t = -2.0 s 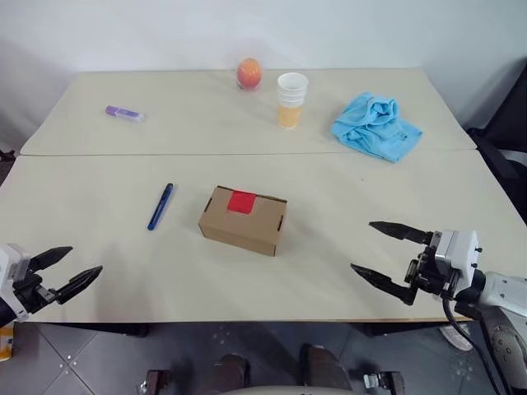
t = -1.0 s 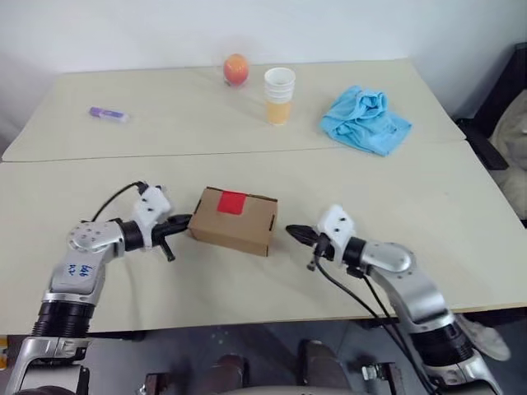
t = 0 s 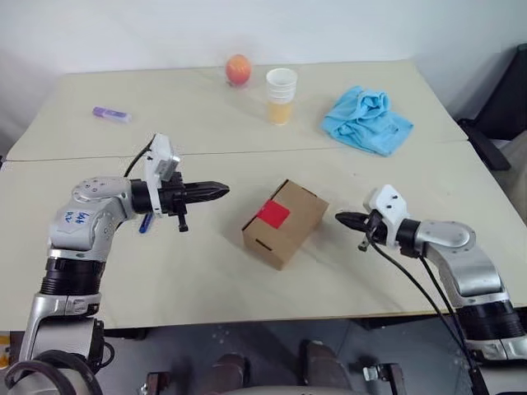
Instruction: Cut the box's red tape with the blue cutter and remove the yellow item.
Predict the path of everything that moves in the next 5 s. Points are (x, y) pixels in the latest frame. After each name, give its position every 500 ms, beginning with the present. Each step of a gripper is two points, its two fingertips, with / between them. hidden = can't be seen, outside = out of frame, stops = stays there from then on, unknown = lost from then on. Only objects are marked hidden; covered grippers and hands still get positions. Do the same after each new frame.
cardboard box with red tape: (285, 224) (286, 223) (282, 217) (278, 213) (278, 213) (273, 208) (266, 208) (278, 215) (283, 224) (286, 228) (294, 230)
blue cutter: (152, 209) (154, 207) (153, 207) hidden (152, 208) (147, 210) (142, 212) (147, 211) (146, 211) (149, 210) (158, 207)
left gripper: (229, 188)/(229, 191) (222, 263)/(222, 267) (245, 212)/(245, 215) (240, 195)/(241, 198) (246, 243)/(246, 246) (252, 225)/(253, 229) (252, 231)/(253, 235) (258, 230)/(259, 234) (245, 251)/(247, 255) (167, 254)/(175, 262) (19, 282)/(51, 295)
right gripper: (335, 217)/(336, 215) (324, 194)/(324, 192) (318, 236)/(318, 232) (311, 254)/(312, 251) (322, 190)/(323, 188) (316, 225)/(317, 223) (328, 192)/(329, 189) (310, 215)/(311, 211) (329, 235)/(329, 229) (348, 240)/(352, 223) (340, 266)/(349, 213)

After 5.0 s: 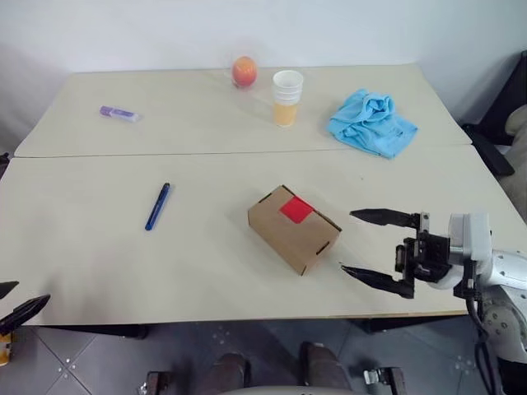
blue cutter: (158, 207) (152, 210) (155, 209) (165, 218) (179, 228) (243, 281) (268, 292) (271, 293) (273, 291) (281, 286) (290, 282)
left gripper: (19, 282)/(51, 295) (130, 221)/(158, 235) (144, 210)/(175, 216) (157, 219)/(171, 224) (172, 229)/(175, 235) (238, 277)/(238, 285) (261, 289)/(261, 297) (262, 289)/(262, 297) (262, 288)/(262, 295) (268, 281)/(268, 290) (274, 275)/(274, 285)
right gripper: (340, 266)/(349, 213) (348, 256)/(356, 200) (333, 250)/(342, 193) (325, 267)/(329, 206) (314, 287)/(313, 224) (303, 313)/(303, 278) (300, 297)/(300, 293) (288, 293)/(288, 289) (273, 294)/(274, 289) (285, 290)/(291, 280) (297, 285)/(309, 272)

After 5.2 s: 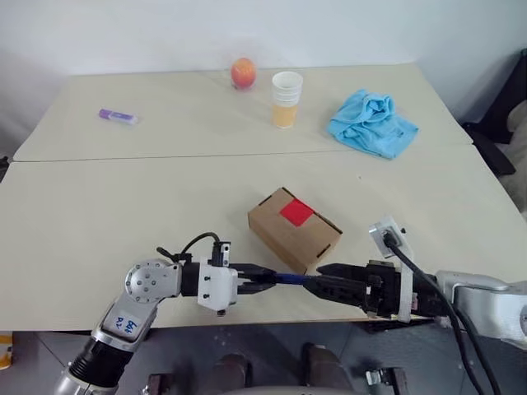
blue cutter: (293, 280) (297, 275) (300, 273) (307, 271) (349, 209) (347, 183) (332, 169) (330, 173) stops
left gripper: (277, 272)/(277, 283) (281, 268)/(281, 279) (283, 267)/(283, 277) (266, 248)/(268, 269) (267, 227)/(268, 235) (276, 221)/(276, 224) (284, 216)/(284, 219) (287, 218)/(287, 222) stops
right gripper: (302, 283)/(315, 268) (300, 277)/(310, 268) (299, 275)/(304, 270) (318, 272)/(323, 267) (363, 210)/(367, 205) (359, 182)/(362, 178) (343, 166)/(345, 162) (339, 171)/(342, 167) (337, 172)/(340, 167) stops

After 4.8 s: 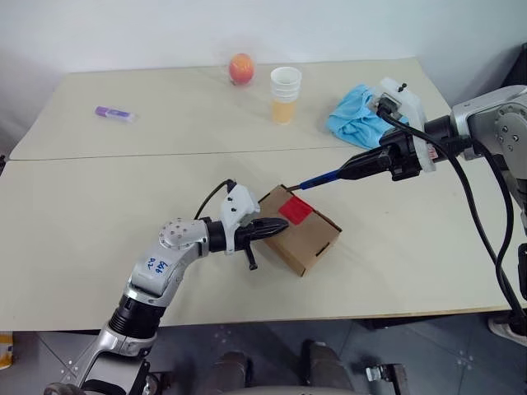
blue cutter: (327, 177) (328, 176) (327, 177) (328, 175) (329, 173) (325, 176) (323, 181) (319, 185) (321, 186) (338, 199) (383, 177)
right gripper: (336, 175)/(338, 171) (337, 174)/(340, 170) (336, 175)/(339, 171) (337, 173)/(340, 169) (339, 171)/(341, 167) (334, 175)/(337, 171) (332, 179)/(334, 174) (330, 182)/(331, 177) (330, 182)/(331, 178) (348, 198)/(348, 193) (394, 178)/(397, 173)

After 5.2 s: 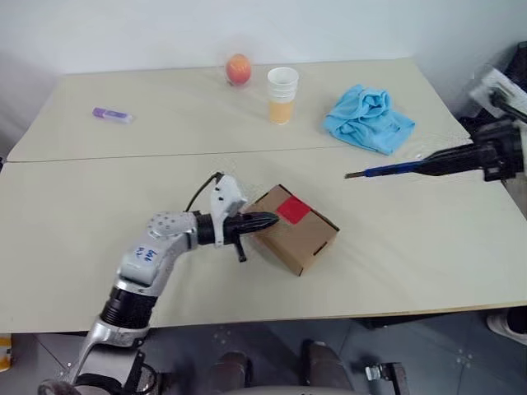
blue cutter: (400, 168) (415, 182) (410, 200) (407, 207) (410, 209) stops
left gripper: (279, 216)/(279, 220) (260, 225)/(261, 228) (250, 238)/(251, 241) (253, 238)/(253, 241) (249, 236)/(249, 240) (255, 230)/(255, 233) (279, 219)/(279, 222) stops
right gripper: (413, 170)/(416, 165) (398, 182)/(401, 178) (360, 196)/(362, 193) (321, 219)/(321, 215) (315, 244)/(316, 239) (324, 238)/(334, 230) (311, 221)/(333, 209) (309, 224)/(332, 211) (313, 229)/(334, 214) (317, 235)/(336, 217) (322, 232)/(330, 224)

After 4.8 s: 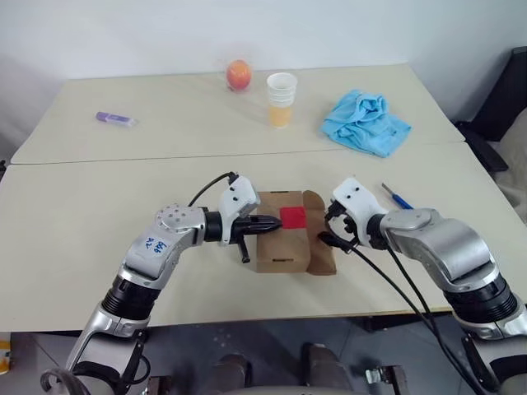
cardboard box with red tape: (293, 233) (291, 233) (289, 232) (306, 230) (328, 228) (357, 219) (385, 209) (381, 211) (380, 216) (383, 219) (389, 222)
blue cutter: (413, 210) hidden (405, 207) (410, 209) (418, 212) (423, 214) (428, 216) (427, 216) (427, 216) hidden hidden
left gripper: (282, 221)/(282, 225) (281, 221)/(281, 225) (278, 221)/(278, 224) (293, 221)/(293, 224) (312, 221)/(312, 225) (331, 222)/(331, 225) (347, 224)/(347, 227) (325, 233)/(325, 236) (384, 184)/(384, 188) (366, 206)/(366, 209) (351, 229)/(351, 232)
right gripper: (317, 235)/(331, 223) (329, 228)/(329, 225) (305, 235)/(306, 233) (319, 232)/(320, 230) (339, 229)/(340, 225) (365, 214)/(366, 211) (392, 197)/(393, 194) (387, 199)/(388, 196) (384, 202)/(385, 198) (392, 203)/(392, 200) (403, 204)/(404, 201)

